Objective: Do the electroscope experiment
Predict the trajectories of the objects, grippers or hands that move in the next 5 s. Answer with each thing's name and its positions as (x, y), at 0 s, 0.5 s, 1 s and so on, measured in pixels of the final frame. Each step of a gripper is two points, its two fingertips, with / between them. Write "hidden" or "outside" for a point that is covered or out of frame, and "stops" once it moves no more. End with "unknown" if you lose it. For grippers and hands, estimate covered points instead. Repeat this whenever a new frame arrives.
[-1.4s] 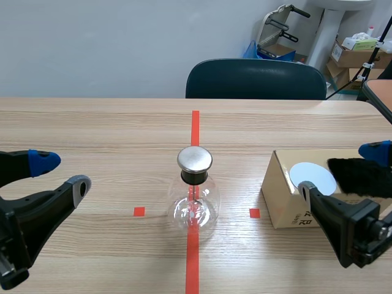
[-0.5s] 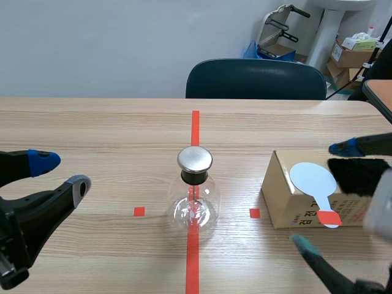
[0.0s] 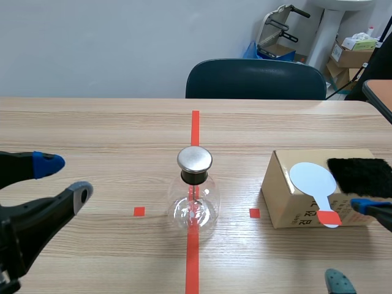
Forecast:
robot's left gripper: (67, 166)/(90, 186) (122, 216)/(133, 259) (114, 224)/(118, 288) (114, 242)/outside (113, 233)/outside stops
robot's right gripper: (329, 278)/(354, 213) (328, 242)/(354, 195) (317, 230)/(342, 186) (316, 230)/(340, 187) (324, 215)/(330, 205) (326, 210)/(326, 210) stops

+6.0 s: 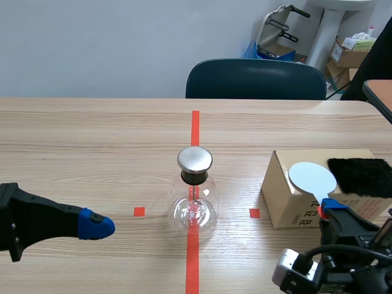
white paddle with red-taped handle: (316, 187) (311, 169) (304, 144) (294, 128) (282, 139) (279, 141) stops
robot's left gripper: (113, 235)/outside (113, 239)/outside (118, 232)/(120, 247) (143, 209)/(143, 209) (147, 205)/(147, 205) (158, 221)/(158, 221) (157, 210)/(157, 210) stops
robot's right gripper: (326, 210)/(326, 210) (325, 210)/(325, 210) (318, 156)/(319, 155) (294, 137)/(295, 137) (284, 164)/(285, 163) stops

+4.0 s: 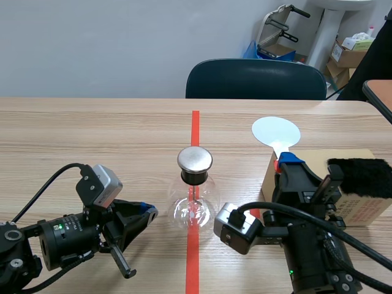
white paddle with red-taped handle: (278, 142) (278, 142) (278, 142) (278, 142) (278, 142) (278, 142) (247, 145) (202, 159) (195, 162) (228, 154) (262, 145)
robot's right gripper: (283, 164)/(284, 163) (283, 164)/(284, 163) (283, 164)/(284, 163) (283, 164)/(284, 163) (283, 164)/(284, 163) (283, 164)/(283, 163) (253, 167)/(254, 167) (216, 180)/(216, 180) (211, 183)/(211, 183) (214, 181)/(214, 181) (264, 165)/(265, 165)

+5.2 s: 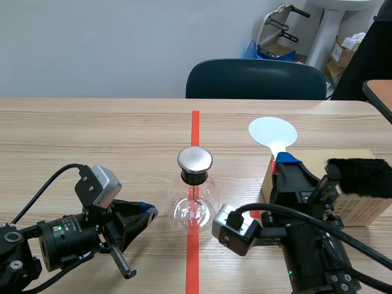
white paddle with red-taped handle: (275, 142) (247, 147) (218, 152) (195, 161) (196, 161) (217, 155) (247, 149) (278, 144) (290, 142) stops
robot's right gripper: (281, 164)/(282, 163) (281, 164)/(281, 163) (232, 174)/(232, 173) (208, 185)/(208, 184) (207, 185)/(207, 184) (237, 172)/(237, 171) (285, 164)/(286, 163) (294, 164)/(294, 163) stops

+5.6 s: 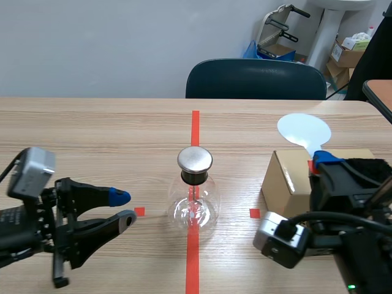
white paddle with red-taped handle: (307, 140) (377, 127) (391, 150) (385, 174) (378, 195) (358, 197) (365, 197) (381, 192) (379, 195) (360, 198) (352, 198)
robot's left gripper: (132, 202)/(136, 215) (78, 231)/(72, 255) (39, 266)/outside (22, 272)/outside (24, 258)/outside (27, 262)/outside (27, 260)/outside (27, 260)/outside (27, 260)/outside (25, 256)/outside (25, 256)/outside
robot's right gripper: (317, 163)/(317, 162) outside outside outside (389, 227)/(390, 226) (370, 228)/(371, 228) (377, 228)/(377, 227) (372, 229)/(373, 228) (369, 230)/(369, 229) (364, 230)/(365, 229) (369, 228)/(369, 227)

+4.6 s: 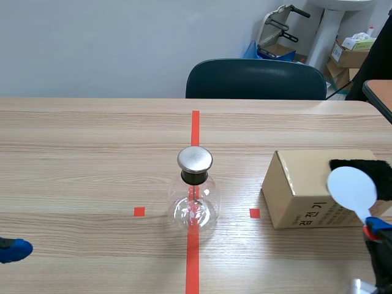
white paddle with red-taped handle: (357, 198) (350, 198) (355, 197) (356, 197) (369, 195) (381, 194) (379, 196) (382, 200) (390, 193) stops
robot's right gripper: (371, 229)/(372, 229) (365, 228)/(365, 228) (368, 228)/(369, 228) (368, 228)/(369, 228) (365, 229)/(366, 228) (385, 228)/(385, 227) outside outside outside outside (384, 233)/(385, 233)

